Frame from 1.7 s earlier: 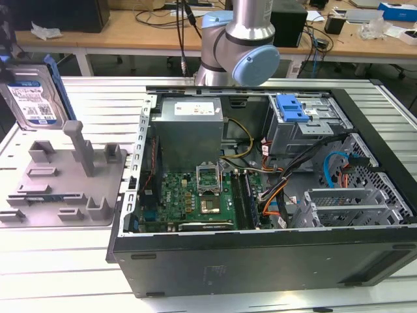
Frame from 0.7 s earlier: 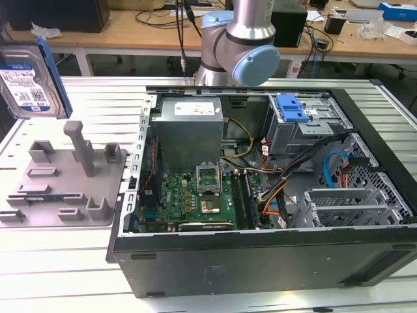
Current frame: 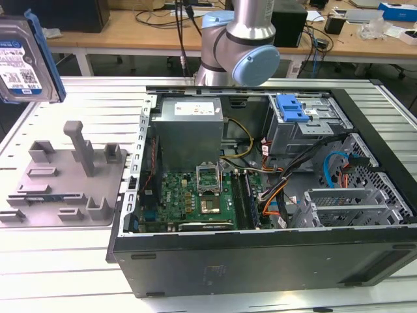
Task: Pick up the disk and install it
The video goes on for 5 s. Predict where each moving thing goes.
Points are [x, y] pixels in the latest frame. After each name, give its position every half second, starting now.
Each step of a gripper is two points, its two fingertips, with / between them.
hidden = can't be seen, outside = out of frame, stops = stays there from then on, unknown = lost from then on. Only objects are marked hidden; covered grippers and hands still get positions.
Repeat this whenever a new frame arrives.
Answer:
hard disk in blue caddy: [16, 59] [10, 48] [8, 41] [11, 42] [14, 43] [22, 46] [34, 49] [51, 54] [67, 58] [85, 62] [108, 67]
gripper: outside outside outside outside outside [1, 19]/outside [12, 22]/[4, 29] [29, 25]/[21, 32] [46, 28]/[38, 36] [69, 32]/[63, 41] [90, 36]/[85, 45]

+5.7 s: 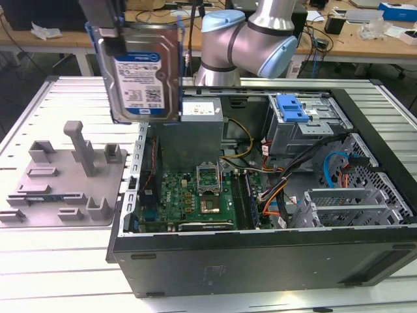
hard disk in blue caddy: [139, 74] [157, 78] [178, 83] [201, 88] [225, 94] [247, 99] [271, 105] [277, 106] stops
gripper: [120, 43]/[116, 52] [138, 47]/[136, 57] [158, 51]/[157, 61] [182, 56]/[181, 67] [207, 61]/[208, 72] [228, 65]/[230, 77] [254, 70]/[259, 82] [257, 70]/[262, 83] stops

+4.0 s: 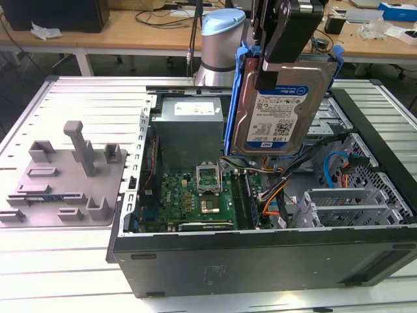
hard disk in blue caddy: [278, 106] [278, 107] [278, 107] [278, 108] [281, 111] [286, 114] [294, 118] [304, 123] [323, 126] [343, 130] [364, 133]
gripper: [258, 71]/[263, 83] [258, 71]/[263, 83] [258, 71]/[263, 83] [259, 73]/[263, 85] [263, 77]/[268, 90] [267, 79]/[272, 92] [274, 82]/[280, 95] [286, 87]/[292, 101] [303, 90]/[311, 105] [335, 95]/[345, 110] [353, 97]/[364, 113]

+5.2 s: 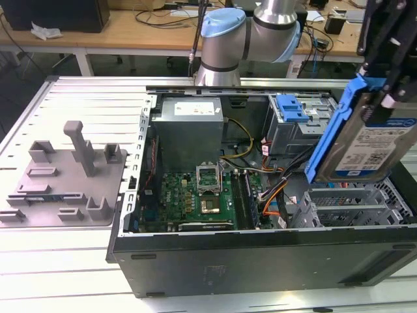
hard disk in blue caddy: [372, 134] [378, 135] [384, 136] [389, 137] [388, 139] [387, 141] [386, 143] [384, 145] [383, 148] [382, 150] [381, 151]
gripper: [363, 98]/[375, 114] [377, 100]/[390, 116] [378, 101]/[391, 116] [377, 101]/[390, 117] [378, 103]/[391, 119] [378, 104]/[390, 120] [376, 107]/[388, 123] [375, 109]/[387, 125] [373, 112]/[385, 128] [371, 115]/[383, 131] [370, 117]/[382, 133]

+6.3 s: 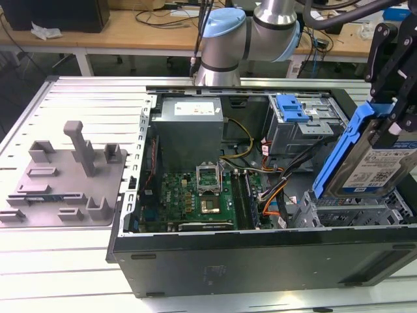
hard disk in blue caddy: [379, 155] [377, 157] [376, 159] [375, 161] [374, 163] [373, 165] [372, 167] [370, 169] [369, 171] [368, 173] [367, 174]
gripper: [368, 122]/[380, 138] [367, 124]/[378, 140] [366, 126]/[377, 142] [365, 127]/[376, 144] [364, 130]/[374, 146] [362, 132]/[373, 148] [360, 135]/[371, 151] [359, 138]/[369, 154] [357, 140]/[367, 156] [356, 143]/[366, 159] [354, 145]/[364, 161]

